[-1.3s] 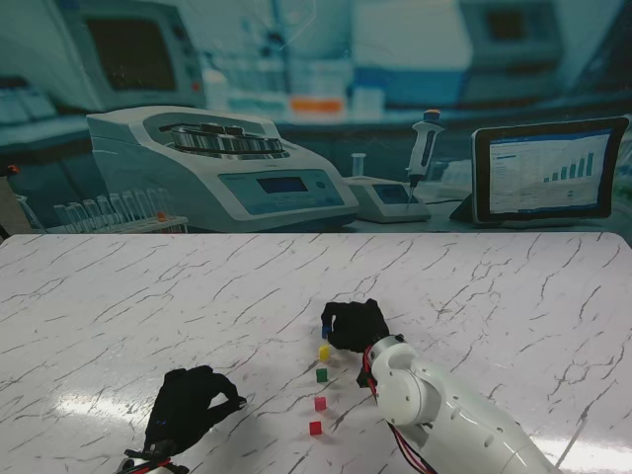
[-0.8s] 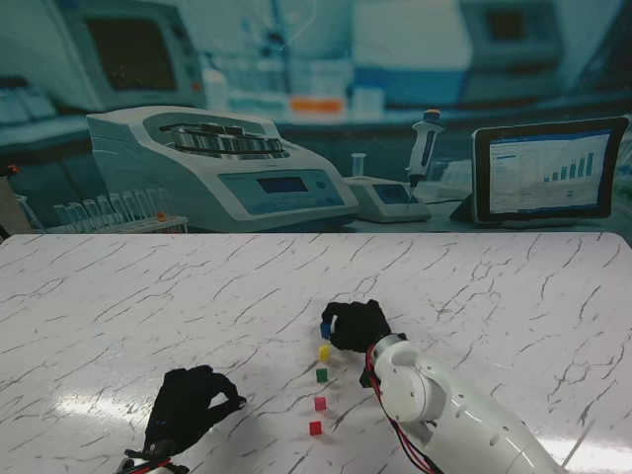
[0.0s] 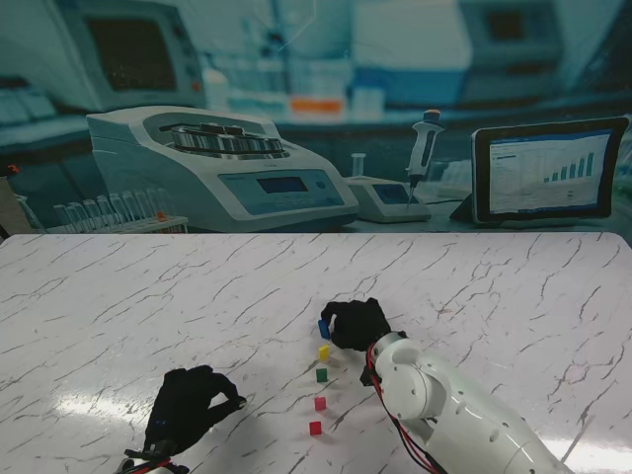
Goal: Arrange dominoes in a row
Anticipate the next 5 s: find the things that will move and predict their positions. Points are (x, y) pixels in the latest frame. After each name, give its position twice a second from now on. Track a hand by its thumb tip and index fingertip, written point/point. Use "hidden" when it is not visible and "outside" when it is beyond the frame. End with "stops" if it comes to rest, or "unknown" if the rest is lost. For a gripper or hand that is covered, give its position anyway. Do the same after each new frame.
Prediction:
left hand: (243, 402)/(235, 399) (243, 402)/(235, 399) (243, 402)/(235, 399) (244, 402)/(235, 399) (244, 402)/(235, 399) (244, 402)/(236, 399) (244, 402)/(236, 399) (244, 401)/(236, 398) (243, 400)/(234, 394) (244, 399)/(231, 379) (246, 399)/(233, 365)
right hand: (333, 335)/(326, 321) (334, 334)/(326, 320) (336, 332)/(327, 320) (336, 331)/(327, 320) (337, 331)/(327, 320) (339, 330)/(328, 321) (340, 329)/(328, 322) (344, 325)/(331, 320) (357, 318)/(345, 307) (379, 316)/(375, 288) (405, 338)/(404, 298)

